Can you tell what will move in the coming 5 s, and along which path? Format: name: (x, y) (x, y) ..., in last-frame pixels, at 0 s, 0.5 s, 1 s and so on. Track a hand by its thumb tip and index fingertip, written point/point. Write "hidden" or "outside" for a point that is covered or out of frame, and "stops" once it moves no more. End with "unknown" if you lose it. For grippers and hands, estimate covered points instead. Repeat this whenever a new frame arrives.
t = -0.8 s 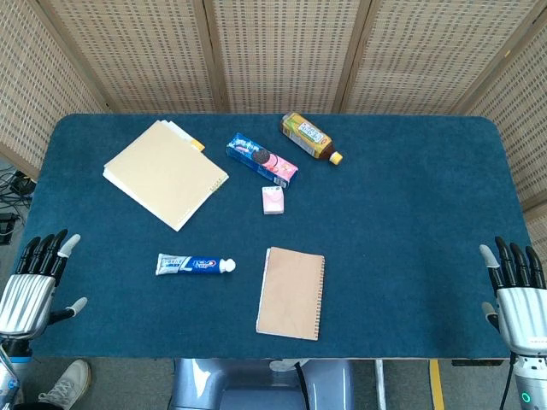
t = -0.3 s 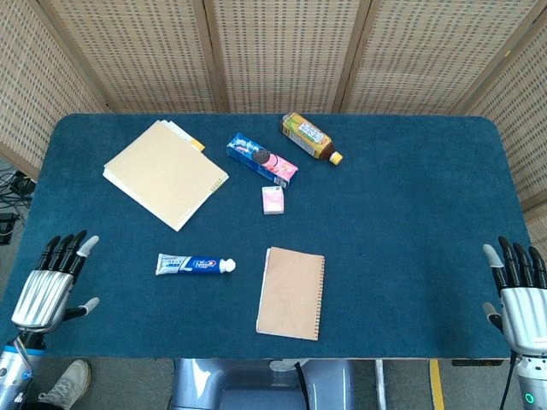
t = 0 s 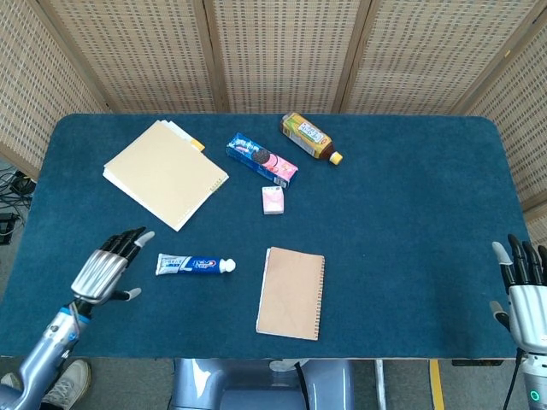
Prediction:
blue and white toothpaste tube: (195, 265) (195, 265) (195, 265) (195, 265) (193, 266) (199, 251) (232, 230) (266, 221) (292, 220) (312, 221) (315, 218)
left robot hand: (139, 290)/(153, 233) (173, 275)/(192, 243) (178, 276)/(197, 248) (185, 277)/(200, 253) (186, 274)/(195, 256) (191, 260)/(198, 241) (227, 241)/(232, 219) (261, 233)/(265, 210) (286, 232)/(290, 210) (306, 232)/(311, 210) (311, 228)/(316, 207)
right robot hand: (493, 303)/(496, 243) (499, 302)/(503, 241) (499, 302)/(503, 241) (499, 302)/(503, 241) (498, 302)/(503, 241) (476, 297)/(487, 235) (438, 259)/(457, 201) (394, 210)/(409, 161) (342, 187)/(349, 143) (295, 179)/(300, 138) (296, 177)/(304, 141)

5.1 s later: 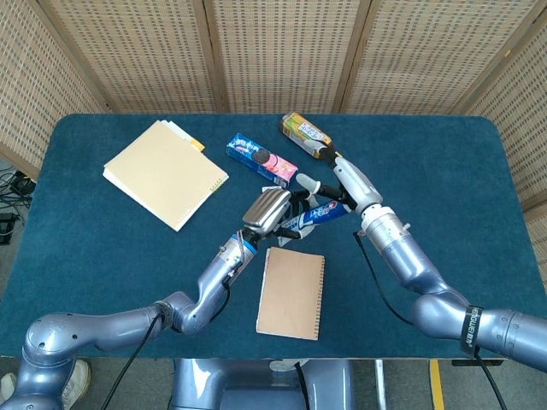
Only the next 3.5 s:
blue and white toothpaste tube: (315, 218) (317, 219) (319, 220) (321, 219) (321, 219) (323, 217) (293, 219) (244, 235)
left robot hand: (312, 227)/(316, 207) (313, 230)/(317, 208) (316, 230)/(321, 208) (320, 229)/(323, 208) (322, 228)/(324, 208) (325, 227)/(325, 206) (293, 229)/(295, 207) (240, 244)/(248, 225)
right robot hand: (298, 177)/(307, 142) (307, 175)/(314, 143) (312, 176)/(317, 144) (320, 167)/(321, 141) (328, 159)/(323, 137) (333, 156)/(322, 139) (356, 158)/(354, 132) (389, 192)/(398, 149)

